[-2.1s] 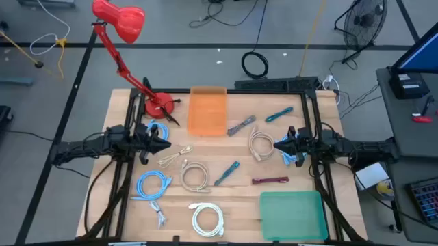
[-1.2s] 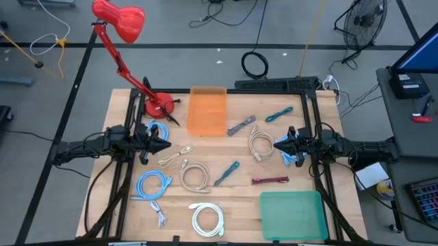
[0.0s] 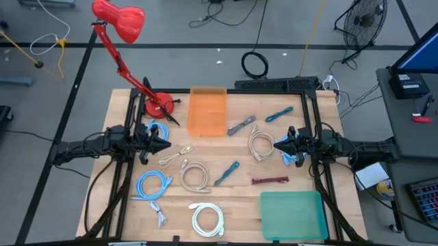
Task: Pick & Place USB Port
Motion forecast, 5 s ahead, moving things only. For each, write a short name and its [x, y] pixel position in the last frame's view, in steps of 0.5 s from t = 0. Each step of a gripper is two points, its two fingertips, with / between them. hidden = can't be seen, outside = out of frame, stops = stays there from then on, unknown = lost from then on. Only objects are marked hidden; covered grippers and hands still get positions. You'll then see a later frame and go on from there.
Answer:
robot's left gripper: [171, 145]/[171, 146] [171, 145]/[171, 146] [171, 145]/[171, 146] [159, 115]/[158, 115] [151, 111]/[149, 111] [186, 116]/[186, 117] [183, 109]/[183, 110] [183, 115]/[183, 116] [184, 120]/[183, 121] [186, 125]/[186, 126] [198, 137]/[198, 138]
robot's right gripper: [272, 147]/[272, 147] [272, 147]/[272, 147] [272, 147]/[272, 147] [273, 145]/[273, 145] [286, 119]/[286, 119] [289, 114]/[289, 114] [301, 116]/[300, 115] [280, 128]/[284, 122] [284, 130]/[289, 127] [280, 114]/[285, 115] [281, 106]/[285, 109]

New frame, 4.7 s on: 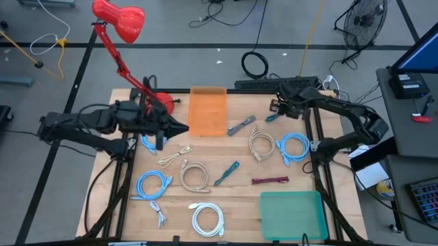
teal bundled cable: [279, 114] [279, 114] [279, 114] [279, 113] [281, 122] [285, 150] [289, 177] [291, 189] [293, 198] [294, 204] [290, 203]
robot's left gripper: [190, 128]/[190, 129] [200, 143]/[200, 144] [197, 149]/[197, 151] [197, 149]/[197, 150] [197, 148]/[197, 149] [198, 142]/[198, 144] stops
robot's right gripper: [282, 114]/[287, 115] [279, 111]/[283, 114] [278, 117]/[282, 119] [280, 116]/[282, 117] [271, 120]/[271, 120] [265, 123]/[265, 123] [291, 177]/[291, 177] [300, 208]/[300, 208] [308, 199]/[308, 199] [299, 204]/[299, 204] [296, 202]/[296, 199]

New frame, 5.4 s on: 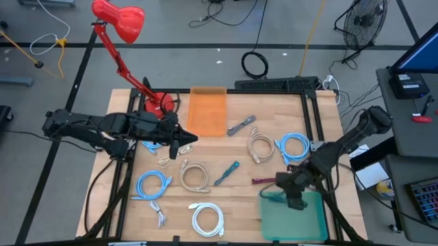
gray bundled cable: [242, 126] [242, 126] [242, 126] [242, 126] [242, 126] [242, 126] [242, 126] hidden hidden [259, 136] [266, 159]
robot's left gripper: [198, 138]/[199, 139] [199, 137]/[199, 138] [200, 136]/[200, 137] [200, 136]/[200, 138] [199, 144]/[199, 145] [198, 146]/[198, 147] [197, 150]/[197, 151] [197, 149]/[197, 151] [197, 149]/[197, 150] [198, 144]/[198, 146] [198, 143]/[198, 145]
robot's right gripper: [286, 198]/[286, 193] [256, 156]/[258, 153] [249, 128]/[252, 125] [234, 122]/[236, 120] [239, 125]/[239, 121] [242, 129]/[241, 125] [241, 130]/[240, 126] [246, 131]/[246, 130] [244, 124]/[244, 124] [250, 132]/[250, 132] [263, 157]/[263, 157]

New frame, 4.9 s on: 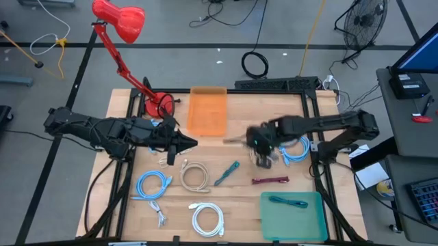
gray bundled cable: [264, 154] [274, 176] hidden hidden hidden hidden hidden [289, 208] stops
robot's right gripper: [259, 151]/[259, 151] [268, 173]/[268, 173] [285, 202]/[285, 202] [291, 211]/[291, 211] [289, 209]/[289, 209] [290, 204]/[290, 204] [286, 211]/[286, 208] [269, 180]/[270, 176] [259, 153]/[265, 151] [248, 155]/[256, 153] [246, 154]/[252, 152]

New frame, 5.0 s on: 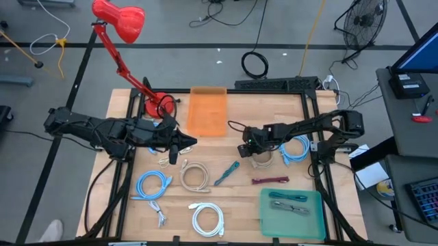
beige coiled cable: [261, 154] [256, 142] [231, 120] hidden hidden [211, 115] [214, 117] [216, 118] stops
robot's left gripper: [198, 141]/[198, 142] [197, 142]/[198, 143] [197, 142]/[198, 143] [197, 145]/[197, 147] [195, 149]/[196, 150] [195, 152]/[195, 153] [194, 153]/[194, 155] [194, 153]/[194, 155] [195, 151]/[195, 152] [195, 151]/[195, 152] [193, 154]/[193, 155]
robot's right gripper: [246, 154]/[252, 152] [243, 150]/[244, 149] [223, 127]/[224, 126] [209, 131]/[209, 130] [202, 127]/[202, 126] [202, 116]/[202, 115] [205, 123]/[205, 122] [211, 128]/[211, 127] [216, 131]/[216, 129] [206, 125]/[207, 119] [216, 130]/[216, 126]

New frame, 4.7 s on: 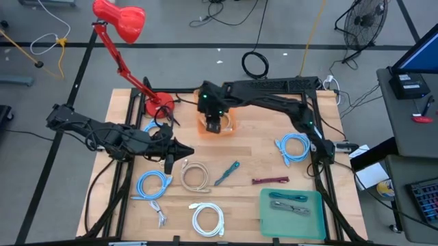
robot's left gripper: [194, 152]/[195, 153] [192, 155]/[193, 156] [192, 155]/[192, 157] [192, 155]/[192, 157] [192, 152]/[192, 153] [192, 151]/[193, 152] [186, 169]/[189, 173] [173, 172]/[178, 175] [181, 168]/[186, 171] stops
robot's right gripper: [207, 122]/[208, 117] [224, 138]/[224, 134] [236, 155]/[236, 151] [237, 153]/[237, 149] [247, 151]/[247, 149] [264, 153]/[264, 151] [265, 150]/[266, 148] [264, 144]/[265, 141] stops

